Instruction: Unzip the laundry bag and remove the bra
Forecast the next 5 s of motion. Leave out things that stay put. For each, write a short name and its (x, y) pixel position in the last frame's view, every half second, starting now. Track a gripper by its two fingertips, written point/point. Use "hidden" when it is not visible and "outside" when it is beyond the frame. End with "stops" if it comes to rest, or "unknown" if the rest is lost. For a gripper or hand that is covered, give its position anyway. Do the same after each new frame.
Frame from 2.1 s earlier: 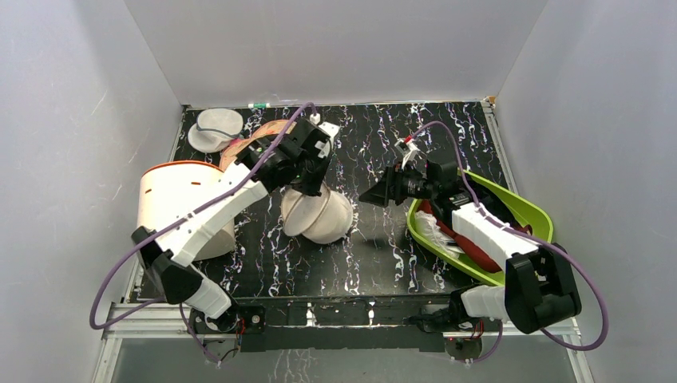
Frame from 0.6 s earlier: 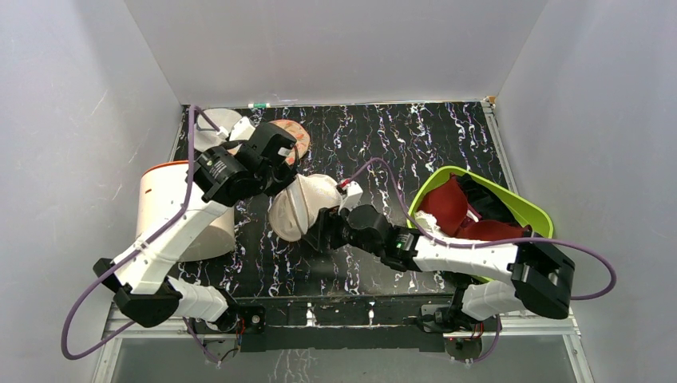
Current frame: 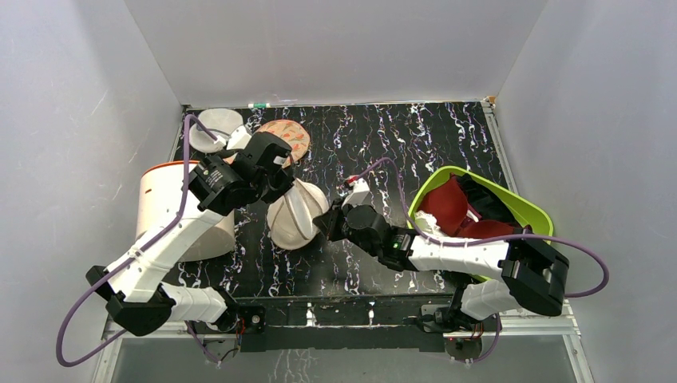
white mesh laundry bag: (297, 214) (333, 224) (342, 230) (341, 225) (339, 221) (338, 222) (340, 223) (345, 223) (350, 223) (355, 224) (355, 224)
white bra: hidden (352, 219) (361, 219) (359, 210) (355, 205) (354, 205) (358, 207) (365, 211) (370, 213) stops
robot's left gripper: (291, 184)/(291, 184) (310, 213)/(310, 213) (315, 236)/(315, 236) (305, 206)/(326, 207) (329, 177)/(348, 178) (339, 190)/(344, 189) (348, 192)/(348, 192) stops
robot's right gripper: (315, 220)/(315, 220) (361, 192)/(361, 192) (363, 195)/(363, 195) (364, 189)/(379, 182) (365, 198)/(379, 192) (356, 214)/(362, 212) (365, 220)/(372, 218) (361, 195)/(366, 193) (366, 199)/(372, 198) (365, 201)/(384, 198) (366, 202)/(370, 202)

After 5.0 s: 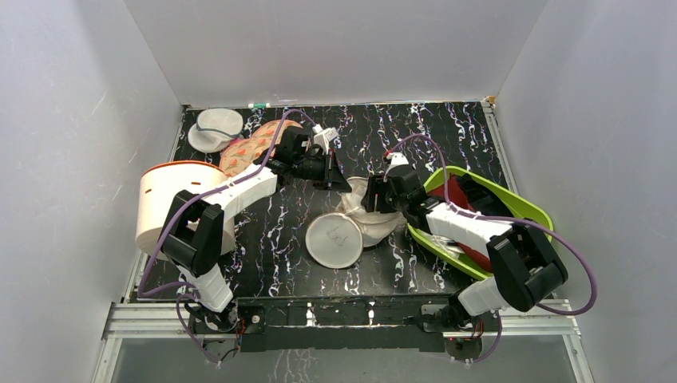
white mesh laundry bag: (355, 224) (351, 223) (348, 223) (345, 222) (341, 224) (341, 223) (341, 222) stops
white bra: (372, 211) (367, 205) (364, 204) (359, 203) (355, 190) (355, 177) (369, 158) (404, 160) (441, 187) (462, 211) (465, 218)
robot's left gripper: (352, 190)/(352, 190) (347, 192)/(347, 192) (345, 193)/(345, 193) (340, 190)/(340, 190) (339, 188)/(339, 188) stops
robot's right gripper: (363, 202)/(376, 201) (368, 201)/(368, 201) (363, 199)/(363, 199) (354, 189)/(354, 189) (352, 170)/(352, 170) (359, 148)/(359, 148) (389, 128)/(389, 128) (436, 127)/(436, 127) (478, 152)/(478, 152) (501, 204)/(501, 204) (495, 211)/(503, 220)

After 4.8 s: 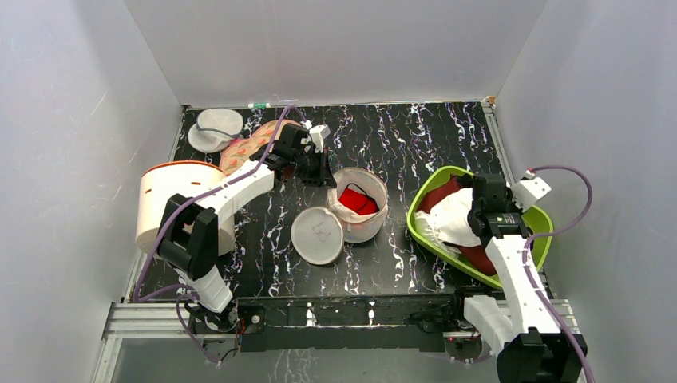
white bra: (463, 218) (466, 217) (469, 217) (472, 216) (474, 216) (475, 216) (479, 217) (477, 217) (476, 217) (481, 218) (483, 218)
bright red bra with black straps: (360, 202) (360, 202) (360, 202) (357, 200) (352, 204) (347, 214) (355, 200) stops
robot's right gripper: (502, 215)/(502, 215) (495, 195)/(509, 211) (445, 158)/(470, 173) (351, 186)/(370, 180) (347, 213)/(354, 210) (313, 232)/(319, 228) (335, 205)/(345, 201) (348, 203)/(352, 201) (359, 192)/(365, 191) (355, 195)/(359, 195) (357, 197)/(361, 197)

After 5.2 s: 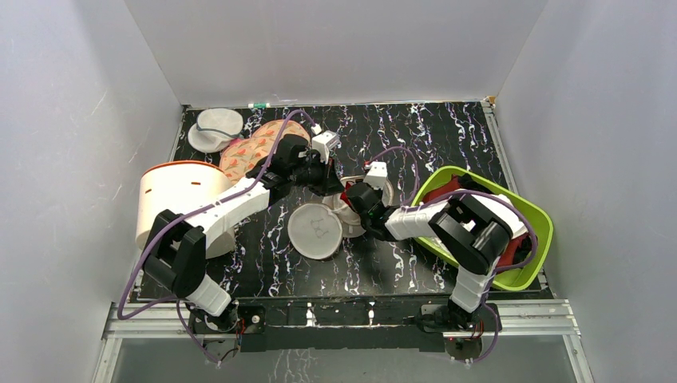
bright red bra with black straps: (358, 199) (357, 198) (356, 197) (354, 195) (353, 193) (354, 187) (366, 178) (433, 162) (474, 170) (486, 186) (459, 197)
robot's left gripper: (345, 190)/(345, 190) (345, 190)/(345, 190) (343, 191)/(343, 191) (337, 189)/(337, 189) (334, 183)/(334, 183) stops
robot's right gripper: (359, 195)/(365, 195) (357, 194)/(363, 194) (355, 193)/(355, 193) (345, 193)/(345, 193) (353, 184)/(353, 184) (353, 168)/(353, 168) (373, 153)/(373, 153) (474, 135)/(474, 135) (487, 164)/(487, 164) (515, 181)/(515, 181) (480, 196)/(480, 196)

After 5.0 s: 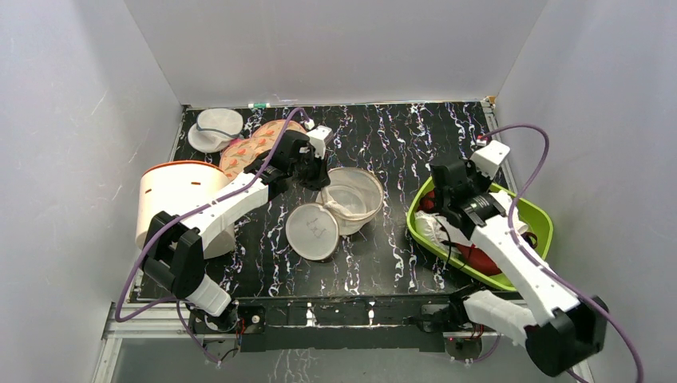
white bra: (483, 220) (494, 215) (495, 212) (497, 214) (500, 213) (503, 211) stops
bright red bra with black straps: (457, 198) (456, 206) (455, 208) (453, 217) (454, 220) (455, 220) (464, 213) (467, 213) stops
robot's left gripper: (331, 182)/(331, 182) (331, 182)/(331, 182) (331, 182)/(331, 182) (331, 183)/(331, 183) (332, 183)/(332, 183) (332, 184)/(332, 184) (331, 183)/(333, 184) (326, 180)/(335, 185) (295, 155)/(320, 164) (252, 145)/(282, 145) (254, 145)/(283, 145)
robot's right gripper: (483, 180)/(483, 180) (459, 200)/(459, 200) (443, 198)/(448, 201) (437, 181)/(462, 198) (435, 200)/(460, 220) (449, 202)/(473, 223) (464, 177)/(490, 198) (437, 172)/(466, 182) (359, 202)/(387, 189) (345, 266)/(344, 234) (335, 262)/(326, 242)

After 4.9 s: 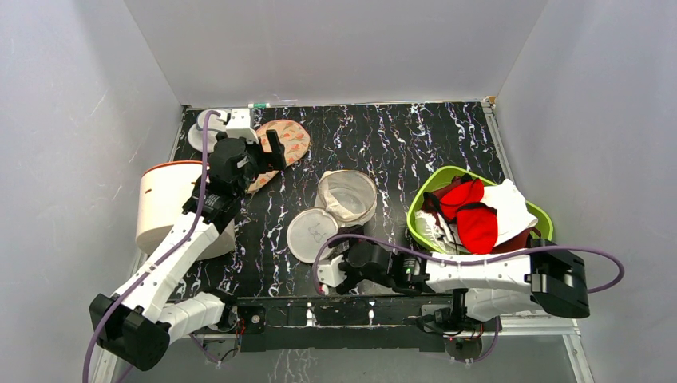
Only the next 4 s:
robot's left gripper: (253, 145)/(282, 145) (254, 146)/(283, 146) (254, 146)/(283, 146) (254, 146)/(283, 145) (254, 146)/(283, 145) (254, 146)/(283, 146) (257, 147)/(286, 147) (259, 148)/(288, 148) (261, 155)/(290, 156)
robot's right gripper: (343, 262)/(337, 233) (330, 258)/(322, 241) (316, 244)/(316, 244) (308, 235)/(308, 235) (325, 216)/(325, 216) (353, 220)/(353, 220) (354, 230)/(359, 232) (352, 217)/(380, 218) (355, 208)/(383, 201)

